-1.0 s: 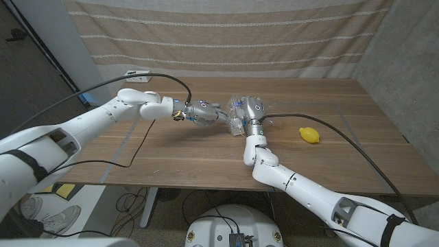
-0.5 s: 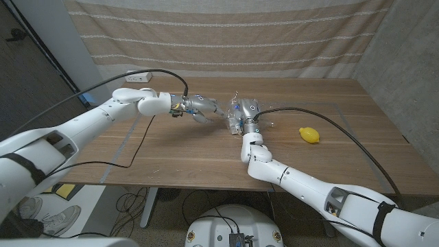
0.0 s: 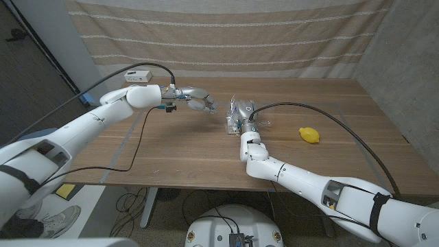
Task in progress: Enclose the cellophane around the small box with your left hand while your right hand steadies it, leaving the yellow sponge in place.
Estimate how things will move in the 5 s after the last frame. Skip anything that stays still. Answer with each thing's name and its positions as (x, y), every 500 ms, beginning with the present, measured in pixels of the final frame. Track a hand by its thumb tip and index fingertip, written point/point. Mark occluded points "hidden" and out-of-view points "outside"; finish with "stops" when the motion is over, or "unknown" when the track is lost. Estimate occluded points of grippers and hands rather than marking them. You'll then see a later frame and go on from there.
small white box: (233, 126) (232, 125) (230, 125) (230, 125) (230, 126) (230, 126) (230, 128) (224, 127) stops
clear cellophane sheet: (241, 115) (240, 115) (238, 113) (238, 113) (239, 113) (239, 113) (239, 114) (228, 113) (227, 112) (233, 119) (237, 123)
left robot hand: (210, 111)/(217, 110) (209, 74)/(213, 68) (191, 60)/(194, 52) (186, 57)/(190, 49) (184, 57)/(188, 48) (184, 57)/(188, 48) (183, 58)/(187, 48) (182, 60)/(186, 50) (181, 62)/(184, 52) (178, 65)/(181, 56) (176, 67)/(178, 59)
right robot hand: (233, 111)/(237, 104) (230, 113)/(236, 105) (230, 113)/(238, 105) (231, 114)/(239, 106) (231, 115)/(239, 107) (232, 116)/(239, 108) (231, 117)/(239, 108) (230, 101)/(242, 93) (237, 89)/(247, 82) (251, 75)/(258, 71) (262, 64)/(267, 62)

